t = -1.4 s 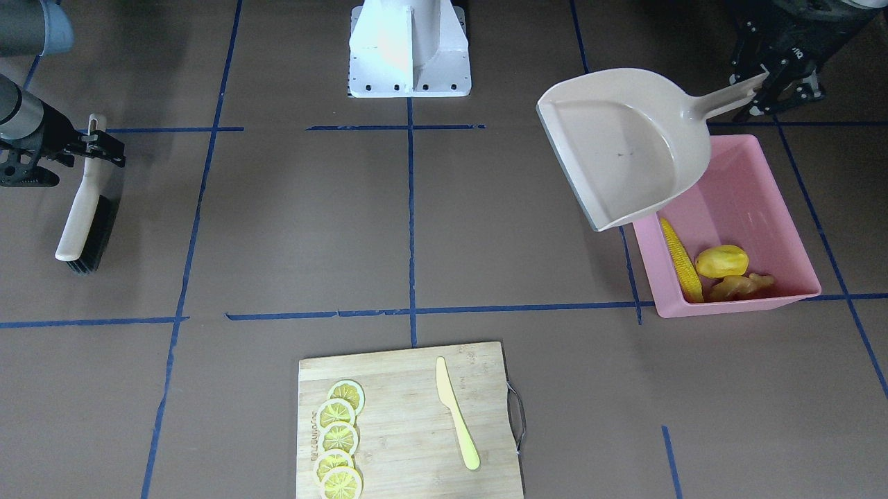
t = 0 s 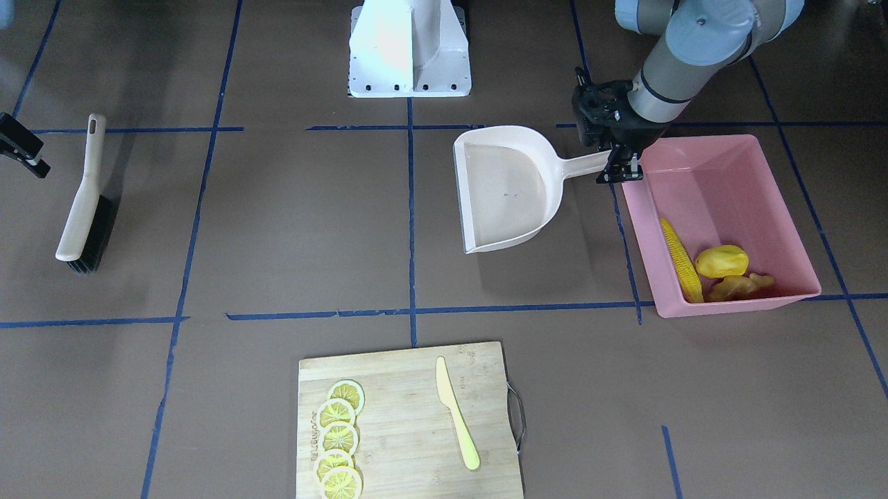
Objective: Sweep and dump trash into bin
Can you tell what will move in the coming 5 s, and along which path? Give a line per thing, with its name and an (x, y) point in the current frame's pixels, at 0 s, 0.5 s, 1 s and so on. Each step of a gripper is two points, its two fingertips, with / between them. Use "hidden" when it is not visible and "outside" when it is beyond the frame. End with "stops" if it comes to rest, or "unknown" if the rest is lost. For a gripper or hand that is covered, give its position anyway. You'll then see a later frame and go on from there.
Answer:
white dustpan: (515, 184) (507, 187) (499, 189) stops
robot's left gripper: (602, 184)/(598, 169) (575, 188)/(572, 174) (565, 186)/(561, 164) (569, 192)/(561, 153) (598, 203)/(584, 161) (702, 214)/(667, 173) (843, 197)/(779, 174) outside outside stops
robot's right gripper: (46, 174)/outside (42, 175)/outside (41, 175)/outside (39, 175)/outside (37, 175)/outside (31, 177)/outside (26, 188)/outside outside outside outside outside

